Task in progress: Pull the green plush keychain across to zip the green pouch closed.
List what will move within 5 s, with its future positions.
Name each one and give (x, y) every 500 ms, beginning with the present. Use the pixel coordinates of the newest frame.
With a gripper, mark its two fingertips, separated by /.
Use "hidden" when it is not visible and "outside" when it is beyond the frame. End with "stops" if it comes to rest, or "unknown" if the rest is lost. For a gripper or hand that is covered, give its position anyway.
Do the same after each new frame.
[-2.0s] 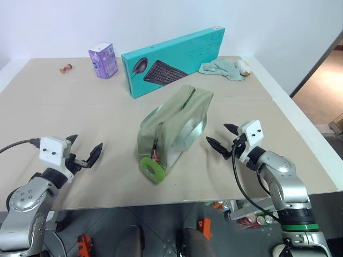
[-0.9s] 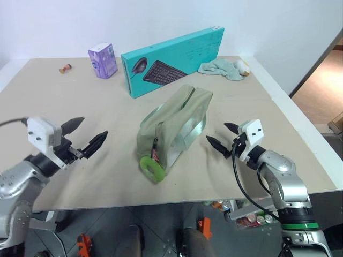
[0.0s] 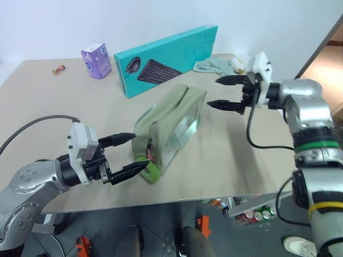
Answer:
green plush keychain: (148, 169) (148, 169) (137, 167) (134, 158) (131, 148) (128, 137) (125, 135) (116, 141) (116, 140) (117, 136) (121, 115)
left gripper: (136, 135)/(150, 161) (135, 135)/(150, 160) (124, 122)/(141, 146) (118, 114)/(137, 138) (117, 115)/(136, 138) (116, 116)/(134, 138) (109, 119)/(128, 137) (92, 125)/(113, 136) (99, 134)/(117, 143) (110, 135)/(122, 141) (115, 113)/(123, 119)
right gripper: (215, 81)/(206, 103) (202, 88)/(197, 112) (203, 94)/(201, 102) (208, 95)/(206, 100) (213, 98)/(209, 103) (217, 101)/(213, 105) (216, 104)/(212, 108) (206, 113)/(202, 116) stops

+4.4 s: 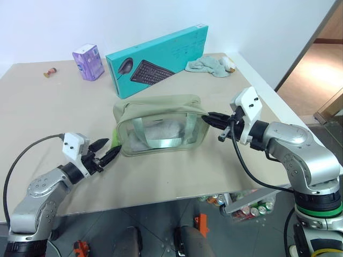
green plush keychain: (116, 140) (120, 119) (124, 99) (130, 80) (150, 85) (160, 86) hidden (157, 95) (158, 95) stops
left gripper: (109, 139)/(122, 145) (114, 118)/(123, 123) (118, 96)/(124, 101) (124, 75)/(129, 80) (147, 79)/(151, 85) (163, 77)/(166, 84) (177, 77)/(180, 84) (141, 66)/(148, 75) (95, 105)/(112, 113) (112, 112)/(124, 118) (123, 116)/(129, 119)

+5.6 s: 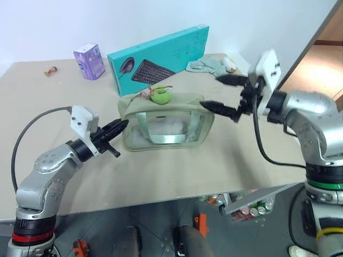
green zippered pouch: (166, 122) (171, 122) (171, 122) (171, 122) (173, 122) (176, 120) (178, 119) (177, 117) (177, 117) (177, 119) (176, 120)
green plush keychain: (160, 95) (166, 95) (166, 95) (167, 87) (167, 76) (172, 68) (178, 61) (196, 63) (226, 72) (249, 102) (227, 131)
left gripper: (125, 118)/(129, 120) (130, 120)/(134, 122) (131, 120)/(135, 122) (131, 120)/(135, 121) (132, 119)/(137, 120) (135, 118)/(139, 120) (138, 117)/(142, 119) (136, 114)/(140, 116) (136, 114)/(139, 116) (136, 116)/(139, 118) (136, 118)/(139, 120)
right gripper: (215, 78)/(199, 103) (173, 77)/(163, 103) (166, 89)/(162, 103) (166, 87)/(164, 92) (169, 72)/(166, 76) (173, 58)/(171, 63) (180, 49)/(177, 54) (199, 51)/(197, 56) (232, 62)/(229, 65) (255, 95)/(253, 98) (223, 138)/(220, 140)

